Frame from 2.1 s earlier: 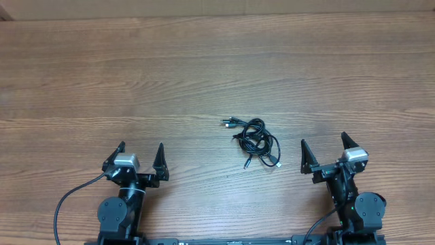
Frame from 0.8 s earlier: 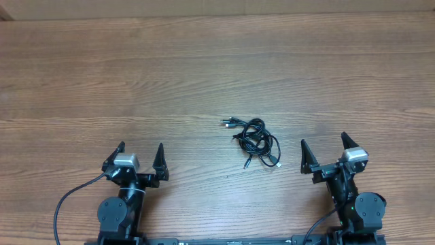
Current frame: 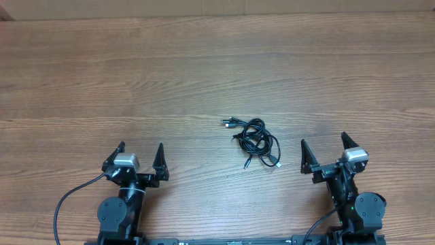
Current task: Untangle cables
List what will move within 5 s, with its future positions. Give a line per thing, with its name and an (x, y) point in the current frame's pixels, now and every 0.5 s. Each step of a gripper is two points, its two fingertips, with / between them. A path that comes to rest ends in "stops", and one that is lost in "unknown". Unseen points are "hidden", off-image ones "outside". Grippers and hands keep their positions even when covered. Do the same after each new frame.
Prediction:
robot's left gripper: (125, 142)/(160, 144) (125, 142)/(160, 144) (125, 149)/(160, 150) (122, 141)/(160, 142) (128, 131)/(165, 129) (178, 119)/(213, 127) (218, 125)/(250, 136) (218, 141)/(250, 139) (226, 145)/(258, 142) (223, 144)/(253, 134) (221, 148)/(250, 139)

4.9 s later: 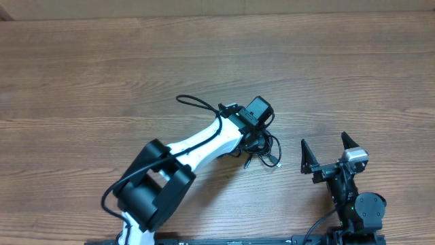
tangled black cable bundle: (255, 140) (251, 145) (249, 149) (253, 144) (254, 139) (245, 138) (232, 134) (224, 128) (241, 132) (252, 135) (270, 137)
robot's left gripper: (222, 146)/(252, 137) (221, 148)/(250, 139) (236, 144)/(237, 143) (241, 140)/(242, 141) (243, 128)/(243, 128) (237, 129)/(238, 130) (210, 121)/(211, 122) (205, 120)/(206, 120) (227, 123)/(228, 124) (238, 127)/(239, 127) (256, 128)/(257, 129)
robot's right gripper: (304, 141)/(340, 134) (304, 141)/(340, 134) (304, 141)/(340, 134) (304, 141)/(340, 134) (304, 141)/(340, 134) (303, 141)/(338, 134) (288, 153)/(312, 141) (296, 152)/(320, 139) (282, 142)/(303, 136) (276, 152)/(287, 137) (276, 157)/(284, 140)

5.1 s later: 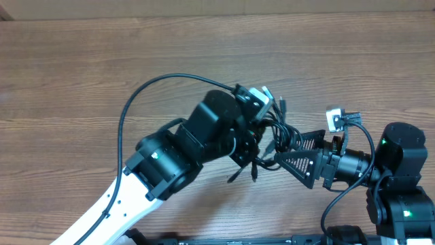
tangled black cable bundle: (275, 137) (279, 142) (280, 131) (281, 123) (278, 121) (276, 127) (276, 127) (278, 125) (280, 124) (282, 125) (276, 127)
robot's left gripper: (263, 129)/(264, 130) (267, 132)/(268, 133) (241, 124)/(264, 148) (214, 118)/(252, 153) (219, 111)/(257, 146) (243, 106)/(261, 121) (246, 109)/(259, 118) (258, 115)/(259, 115) (271, 105)/(271, 105) (280, 103)/(281, 103) (265, 101)/(265, 101)
robot's right gripper: (276, 156)/(284, 140) (281, 145)/(282, 145) (287, 137)/(287, 136) (290, 126)/(290, 126) (287, 123)/(287, 123) (284, 132)/(284, 132) stops

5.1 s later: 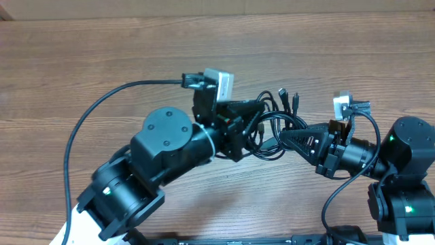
tangled black cable bundle: (274, 127) (272, 126) (270, 124) (267, 126) (262, 138) (263, 143) (263, 148) (254, 135) (226, 109) (239, 102) (247, 96)
robot's left gripper: (260, 104)/(260, 104) (251, 109)/(251, 109) (222, 96)/(223, 97) (180, 101)/(200, 108) (205, 114)/(231, 135) (238, 132)/(256, 167) (258, 142)/(258, 144) (246, 130)/(247, 131) (210, 106)/(211, 106) (217, 101)/(219, 100) (246, 100)/(247, 100)
robot's right gripper: (282, 133)/(282, 133) (281, 132)/(281, 132) (281, 134)/(281, 133) (281, 128)/(281, 128) (279, 144)/(279, 144) (280, 150)/(280, 149) (278, 157)/(278, 156) (282, 177)/(273, 139) (274, 155)/(270, 130) (261, 168)/(257, 143) (243, 178)/(238, 149)

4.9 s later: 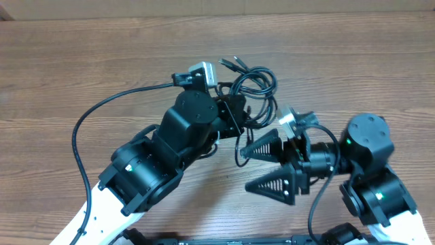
tangled black cable bundle: (249, 97) (238, 90) (227, 83) (217, 89) (213, 106) (225, 130) (235, 131) (237, 129) (236, 125) (231, 120) (227, 113)
robot's left gripper: (242, 98)/(244, 98) (244, 98)/(245, 98) (230, 89)/(231, 88) (199, 75)/(200, 75) (203, 107)/(204, 107) (215, 125)/(216, 126) (225, 125)/(226, 126) (226, 122)/(227, 123) (227, 110)/(228, 110) (224, 104)/(224, 104) (213, 91)/(214, 91)
robot's right gripper: (246, 184)/(241, 153) (236, 182)/(229, 149) (232, 208)/(218, 174) (229, 206)/(218, 172) (217, 174)/(223, 148) (234, 152)/(243, 130) (238, 151)/(238, 144) (238, 150)/(238, 150) (236, 152)/(236, 152) (231, 154)/(231, 154) (229, 169)/(228, 167)

